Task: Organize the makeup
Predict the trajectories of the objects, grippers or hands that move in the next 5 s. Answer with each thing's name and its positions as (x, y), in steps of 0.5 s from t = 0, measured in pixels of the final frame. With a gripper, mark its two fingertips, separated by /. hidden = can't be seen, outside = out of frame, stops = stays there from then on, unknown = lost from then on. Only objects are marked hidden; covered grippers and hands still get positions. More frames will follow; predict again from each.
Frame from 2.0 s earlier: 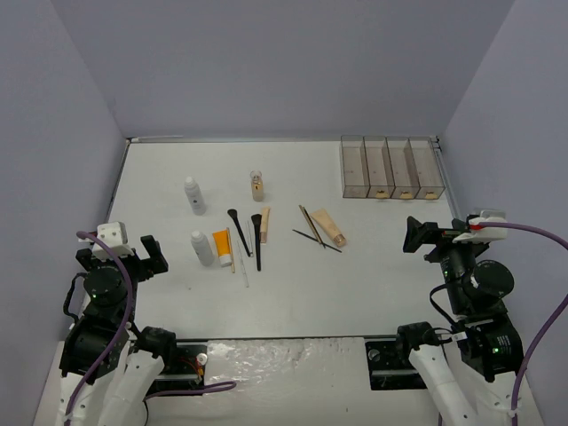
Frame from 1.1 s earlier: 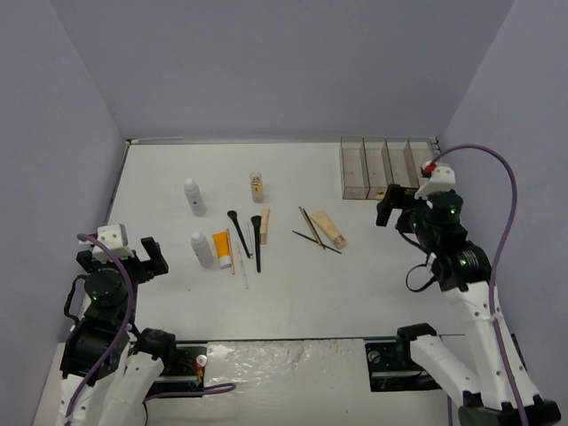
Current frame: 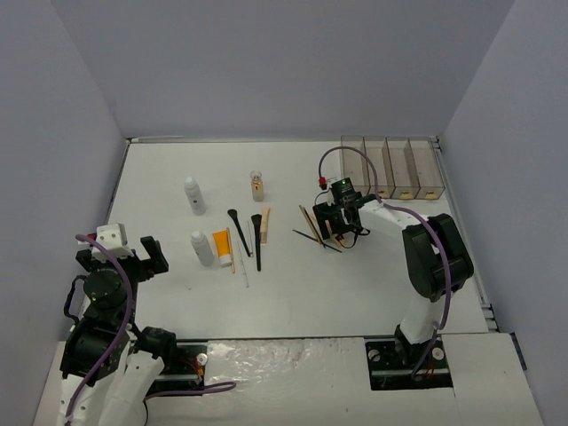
wide beige foundation tube: (328, 227) (330, 225) (353, 170) (406, 148) (424, 154) (433, 160) (427, 170) (425, 176) stops
robot's left gripper: (119, 246)/(157, 239) (119, 246)/(157, 239) (119, 236)/(158, 229) (135, 226)/(172, 222) stops
robot's right gripper: (326, 236)/(345, 230) (331, 230)/(337, 228) (356, 172)/(361, 171) (408, 156)/(413, 155) (419, 155)/(424, 154) (430, 164)/(436, 164) (419, 168)/(434, 167) (368, 147)/(387, 147) (266, 221)/(282, 217) (263, 230)/(274, 228) (273, 228)/(276, 228)

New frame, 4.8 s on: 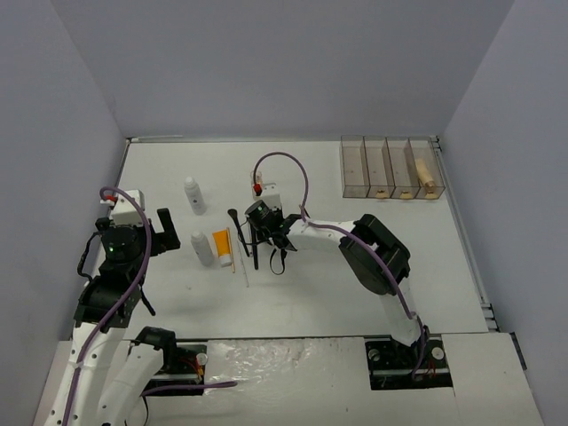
slim beige concealer tube: hidden hidden hidden (425, 152) (425, 169) stops
robot's right gripper: (268, 229)/(274, 228) (277, 221)/(280, 220) (388, 152)/(392, 151) (425, 154)/(428, 153) (419, 172)/(430, 171) (382, 138)/(399, 137) (247, 245)/(260, 237) (221, 256)/(234, 248) (218, 257)/(231, 250) (222, 254)/(230, 250) (231, 255)/(238, 250)

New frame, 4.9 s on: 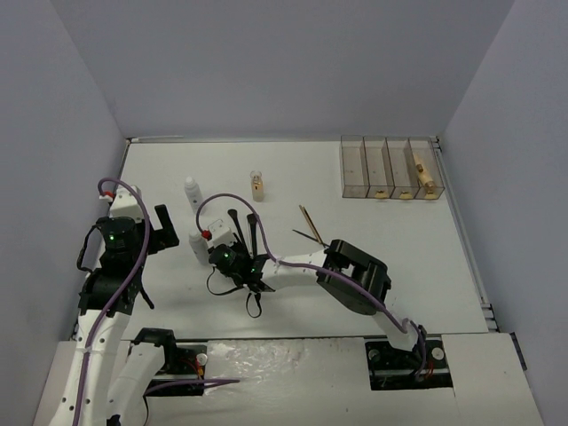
orange tube with white cap: hidden hidden (377, 138) hidden hidden hidden hidden hidden (423, 162) stops
robot's right gripper: (230, 256)/(237, 251) (241, 217)/(249, 211) (389, 148)/(398, 146) (421, 145)/(429, 145) (428, 168)/(436, 168) (424, 169)/(436, 167) (407, 145)/(428, 144) (316, 205)/(333, 197) (314, 233)/(324, 228) (309, 226)/(315, 224) (313, 222)/(316, 221)

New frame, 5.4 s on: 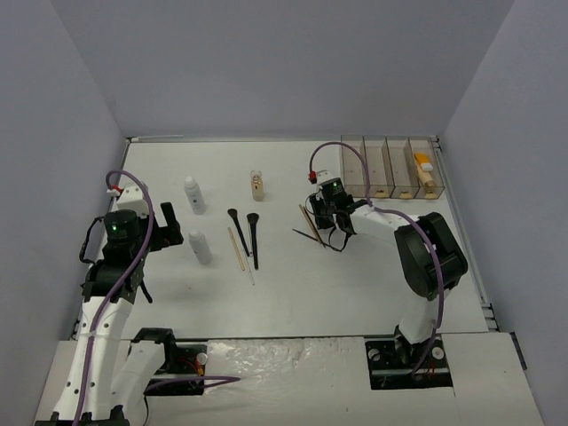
black and gold makeup pencil: (314, 227) (313, 227) (313, 226) (330, 212) (378, 164) (400, 162) (397, 173) stops
thin black liner brush: (317, 241) (317, 240) (307, 244) (273, 264) (273, 264) (273, 264) (273, 264) (273, 264) (273, 264) hidden (283, 269)
robot's right gripper: (318, 223)/(321, 222) (314, 225)/(317, 224) (314, 224)/(315, 223) (323, 214)/(323, 214) (402, 147)/(402, 147) (401, 164)/(402, 164) (392, 167)/(405, 170) (304, 230)/(320, 233) (273, 262)/(284, 264) (283, 257)/(289, 259) (299, 253)/(299, 253)

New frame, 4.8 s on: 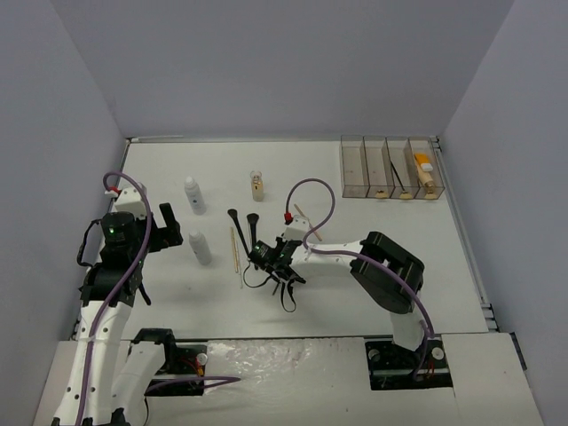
thin black liner brush: (283, 269) hidden (365, 167) (393, 157) (399, 162) (403, 175) stops
robot's right gripper: (294, 256)/(296, 256) (299, 250)/(299, 250) (360, 161)/(360, 161) (399, 144)/(399, 144) (403, 157)/(403, 157) (393, 151)/(404, 150) (274, 190)/(288, 185) (251, 246)/(262, 241) (252, 237)/(260, 234) (256, 234)/(260, 232) (260, 234)/(265, 233)

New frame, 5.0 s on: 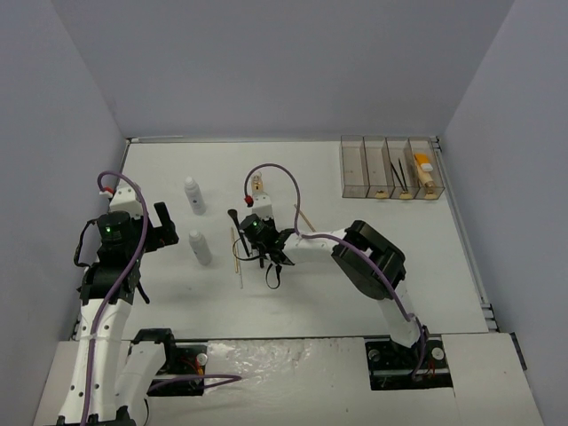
large black powder brush: (259, 239) (308, 210) (396, 146) (403, 157) (402, 163) (405, 168) stops
robot's right gripper: (261, 234)/(265, 233) (310, 203)/(312, 203) (396, 142)/(399, 142) (408, 160)/(410, 160) (399, 160)/(406, 160) (361, 136)/(378, 134) (251, 230)/(262, 222) (238, 237)/(243, 233) (234, 225)/(240, 221) (238, 226)/(243, 223) (244, 223)/(245, 222)

